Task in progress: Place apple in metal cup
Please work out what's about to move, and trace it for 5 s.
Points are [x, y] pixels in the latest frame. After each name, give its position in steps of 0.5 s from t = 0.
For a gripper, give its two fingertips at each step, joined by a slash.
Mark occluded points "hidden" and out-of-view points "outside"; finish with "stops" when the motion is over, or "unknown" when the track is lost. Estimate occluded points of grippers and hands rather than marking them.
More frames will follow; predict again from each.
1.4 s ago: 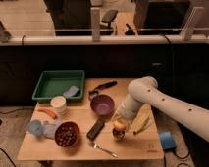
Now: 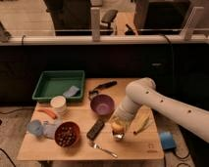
robot's right gripper: [117, 126]/[113, 124] [116, 127]/[112, 125] [116, 128]/[111, 125] [123, 133]/[106, 121] [126, 134]/[105, 120] stops

